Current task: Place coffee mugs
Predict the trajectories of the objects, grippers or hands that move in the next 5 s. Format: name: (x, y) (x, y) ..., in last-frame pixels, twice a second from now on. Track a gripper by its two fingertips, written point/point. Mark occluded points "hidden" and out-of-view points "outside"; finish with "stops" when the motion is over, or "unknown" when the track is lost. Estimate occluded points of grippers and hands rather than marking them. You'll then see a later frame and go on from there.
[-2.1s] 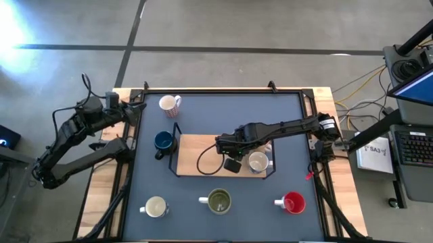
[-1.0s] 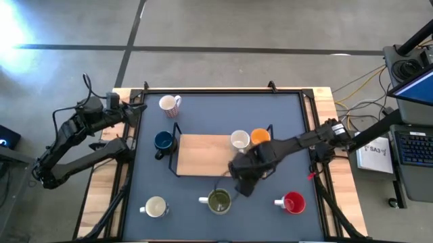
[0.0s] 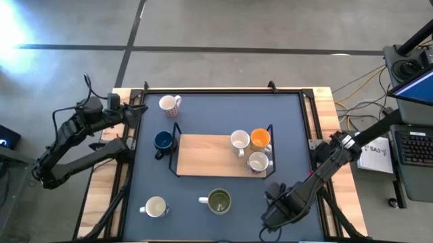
red mug with white handle: hidden hidden hidden hidden hidden hidden (241, 178) (233, 169) hidden hidden hidden
robot's right gripper: (284, 212)/(286, 210) (285, 213)/(286, 212) (285, 213)/(288, 208) (284, 213)/(284, 212) (272, 216)/(272, 216) (254, 199)/(254, 198) (238, 186)/(238, 186) (231, 177)/(231, 177) (229, 174)/(229, 174) stops

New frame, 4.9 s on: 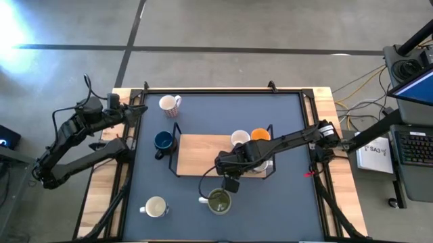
robot's left gripper: (146, 106)/(148, 107) (146, 107)/(148, 108) (146, 108)/(148, 109) (146, 108)/(148, 109) (145, 109)/(147, 110) (145, 109)/(147, 111) (145, 110)/(147, 111) (144, 110)/(146, 111) (150, 118)/(152, 119) (158, 117)/(161, 118) (165, 111)/(168, 113)
robot's right gripper: (228, 172)/(228, 172) (227, 173)/(227, 171) (220, 169)/(221, 167) (214, 168)/(216, 166) (219, 166)/(219, 166) (226, 169)/(226, 168) (228, 169)/(228, 168) (228, 168)/(230, 166) (224, 173)/(226, 171) (234, 173)/(235, 170) (243, 152)/(245, 149)

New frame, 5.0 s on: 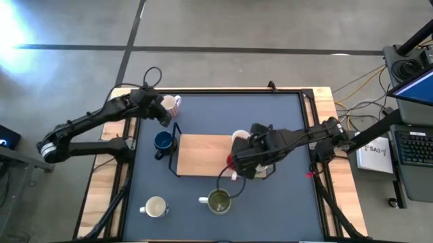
white mug with red pattern: (170, 106) (170, 106) (170, 106) (177, 104) (184, 102) (192, 104) (203, 124) (211, 133) (214, 136) hidden hidden
robot's left gripper: (165, 111)/(168, 113) (171, 104)/(174, 106) (175, 107)/(178, 108) (177, 109)/(177, 109) (183, 97)/(183, 97) (197, 109)/(198, 109) (211, 129)/(211, 129) (218, 137)/(219, 137) (220, 141)/(220, 142) (221, 140)/(222, 140) (225, 143)/(225, 143)
robot's right gripper: (243, 152)/(245, 149) (247, 145)/(248, 143) (260, 145)/(261, 143) (267, 145)/(267, 144) (272, 147)/(272, 146) (276, 151)/(276, 150) stops

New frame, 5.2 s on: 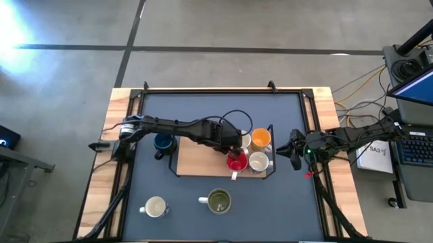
robot's left gripper: (225, 144)/(226, 144) (227, 143)/(228, 144) (222, 138)/(223, 138) (225, 137)/(226, 138) (203, 129)/(204, 129) (170, 120)/(171, 121) (151, 136)/(152, 137) (154, 142)/(157, 145) (160, 143)/(162, 147) (160, 138)/(163, 141) (154, 137)/(159, 139)

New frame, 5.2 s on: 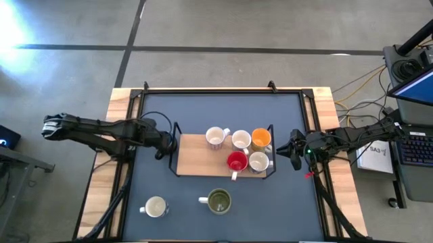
dark blue mug: (165, 144) (166, 138) (167, 132) (167, 126) (169, 124) (171, 121) (173, 119) stops
robot's left gripper: (155, 138)/(159, 139) (157, 137)/(157, 137) (156, 130)/(157, 130) (155, 119)/(155, 119) (162, 110)/(163, 110) (165, 112)/(166, 113) (164, 111)/(168, 111) (158, 117)/(162, 117) (162, 116)/(167, 116) (165, 114)/(166, 114) (163, 109)/(163, 109)

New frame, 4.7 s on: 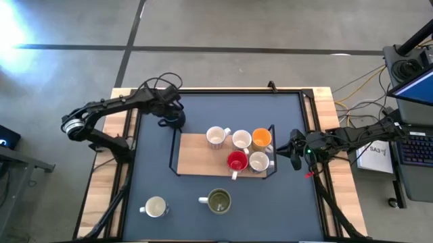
dark blue mug: (173, 117) (170, 116) (170, 117) (170, 118) (171, 118) (171, 119) (171, 119) (172, 119) (177, 111) (187, 104) (191, 113)
robot's left gripper: (165, 112)/(165, 112) (164, 109)/(164, 109) (163, 108)/(165, 109) (157, 106)/(160, 107) (161, 119)/(164, 119) (164, 119)/(168, 119) (160, 118)/(163, 117) (163, 123)/(166, 121) (166, 108)/(167, 108) (178, 98)/(178, 98) (182, 106)/(182, 106)

